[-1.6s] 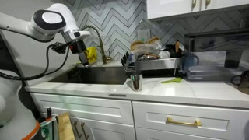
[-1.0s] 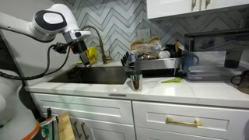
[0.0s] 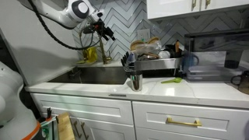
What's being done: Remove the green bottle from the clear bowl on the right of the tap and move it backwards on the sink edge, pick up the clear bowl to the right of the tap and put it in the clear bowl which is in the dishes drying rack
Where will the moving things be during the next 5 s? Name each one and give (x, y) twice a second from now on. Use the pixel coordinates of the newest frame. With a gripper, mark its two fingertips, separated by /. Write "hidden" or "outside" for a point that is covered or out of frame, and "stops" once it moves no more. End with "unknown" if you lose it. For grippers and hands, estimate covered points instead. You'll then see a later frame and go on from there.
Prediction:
gripper: (114, 40)/(108, 40) (117, 41)/(111, 41) (119, 42)/(112, 42) (120, 48)/(113, 49) (121, 50)/(114, 51) (120, 57)/(113, 59) (121, 55)/(114, 56) (124, 53)/(117, 54) (126, 55)/(120, 55) stops

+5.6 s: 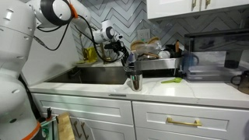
green soap bottle: hidden hidden hidden hidden hidden hidden hidden hidden (123, 55) (117, 54) (113, 56)
gripper: (126, 56)/(120, 56) (126, 57)/(119, 57) (125, 56)/(121, 57) (126, 57)/(122, 57) (126, 57)/(123, 57) (126, 57)/(124, 57) (126, 56)/(124, 56) (126, 52)/(124, 53) (121, 48)/(120, 48) (115, 48)/(113, 48) (109, 52)/(107, 52)

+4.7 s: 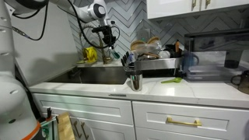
green soap bottle: (115, 54) (112, 57) (110, 60) (110, 64) (113, 70) (116, 76) (116, 80) stops
gripper: (113, 49)/(111, 49) (109, 52)/(107, 52) (109, 53)/(107, 53) (107, 53)/(104, 54) (112, 58)/(108, 59) (118, 66)/(114, 67) (116, 71)/(112, 71) (116, 71)/(112, 72) (117, 64)/(104, 65) (110, 40)/(98, 44) (111, 41)/(99, 45)

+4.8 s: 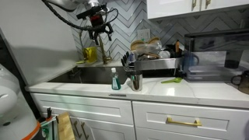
clear plastic bowl: hidden hidden hidden hidden hidden hidden hidden hidden hidden (122, 45) (118, 42)
gripper: (111, 41)/(99, 45) (116, 35)/(105, 40) (119, 40)/(110, 43) (120, 45)/(112, 48) (123, 50)/(116, 54) (125, 54)/(119, 58) (126, 58)/(122, 60) (125, 58)/(125, 59) (122, 53)/(122, 53) (117, 48)/(116, 48) (111, 42)/(110, 42)

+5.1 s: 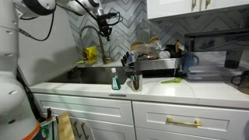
clear plastic bowl: (117, 40) (117, 39) (121, 36) (125, 33) (132, 34) (139, 35) (142, 36) (142, 37) (143, 39) (144, 42) (144, 44)
gripper: (110, 41)/(109, 41) (110, 40)/(109, 40) (110, 34)/(110, 35) (115, 32)/(114, 32) (125, 33)/(124, 34) (129, 36)/(129, 36) (133, 39)/(132, 39) (133, 41)/(133, 41) (134, 40)/(129, 41) (131, 32)/(121, 34) (125, 23)/(118, 25)

